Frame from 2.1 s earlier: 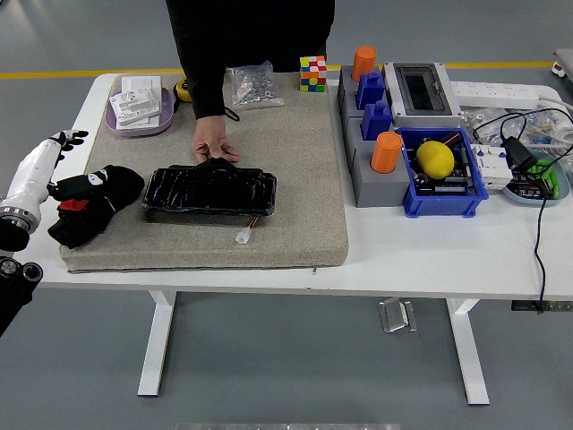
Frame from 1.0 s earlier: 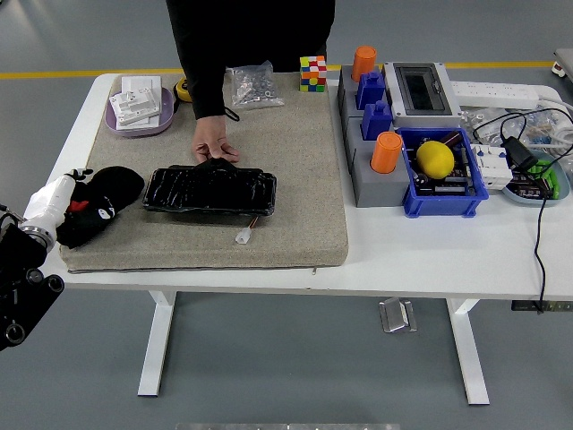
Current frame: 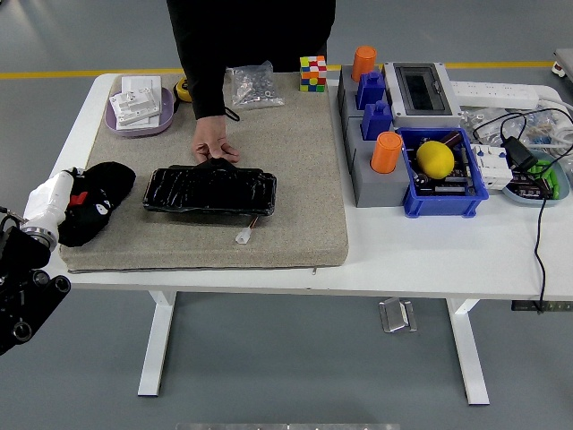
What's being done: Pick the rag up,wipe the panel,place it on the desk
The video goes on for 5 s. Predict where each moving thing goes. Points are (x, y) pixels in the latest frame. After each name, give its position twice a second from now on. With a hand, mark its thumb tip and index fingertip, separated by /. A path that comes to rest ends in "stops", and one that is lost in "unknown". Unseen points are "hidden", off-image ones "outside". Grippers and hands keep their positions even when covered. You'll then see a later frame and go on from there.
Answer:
black rag with red patch: (91, 202) (88, 202) (86, 197) (108, 177) (133, 183) (165, 185) (200, 188) (232, 196) (242, 200) (224, 195) (191, 188)
left robot hand: (115, 204)/(90, 176) (109, 200)/(87, 176) (108, 193)/(85, 171) (130, 175)/(106, 150) (153, 182)/(130, 155) (185, 184)/(164, 156) (218, 189)/(203, 159) (251, 200)/(242, 167) (263, 205)/(255, 171) (243, 199)/(234, 167) (208, 192)/(196, 161)

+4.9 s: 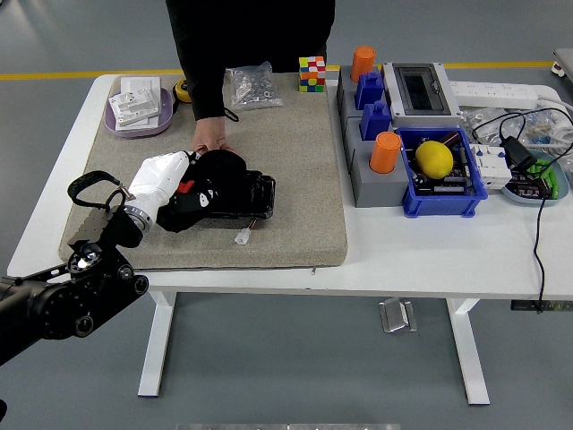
black rag with red patch: (199, 189) (159, 185) (133, 183) (154, 184) (195, 187) (225, 193) (244, 201) (252, 204) (222, 193) (183, 183) (150, 179)
left robot hand: (216, 193)/(204, 161) (177, 187)/(161, 158) (150, 185)/(133, 156) (172, 186)/(156, 157) (211, 189)/(202, 158) (242, 199)/(235, 166) (261, 207)/(257, 175) (268, 211)/(264, 178) (237, 198)/(233, 165) (197, 186)/(189, 155) (164, 181)/(156, 150)

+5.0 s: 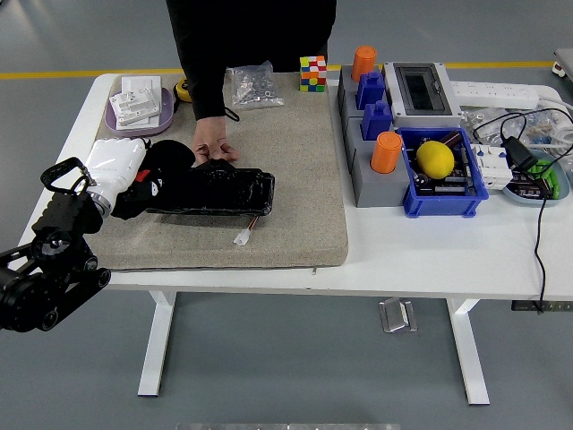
black rag with red patch: (150, 179) (149, 179) (184, 183) (226, 197) (253, 211) (244, 205) (198, 191) (166, 187) (140, 183) (106, 182) (100, 194)
left robot hand: (164, 181)/(156, 150) (163, 182)/(154, 151) (198, 185)/(190, 153) (240, 203)/(236, 170) (268, 219)/(269, 185) (258, 213)/(256, 179) (211, 196)/(205, 164) (180, 192)/(171, 161) (154, 186)/(145, 156) (120, 184)/(108, 154) (116, 196)/(102, 168)

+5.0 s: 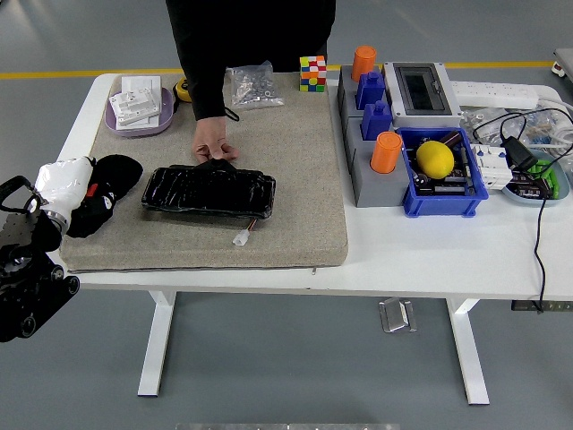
left robot hand: (116, 196)/(102, 168) (124, 203)/(106, 176) (126, 208)/(102, 169) (124, 200)/(100, 163) (124, 176)/(95, 140) (124, 136)/(85, 102) (115, 134)/(74, 105) (106, 136)/(64, 109) (100, 121)/(64, 99) (71, 99)/(59, 95) (59, 98)/(74, 110)

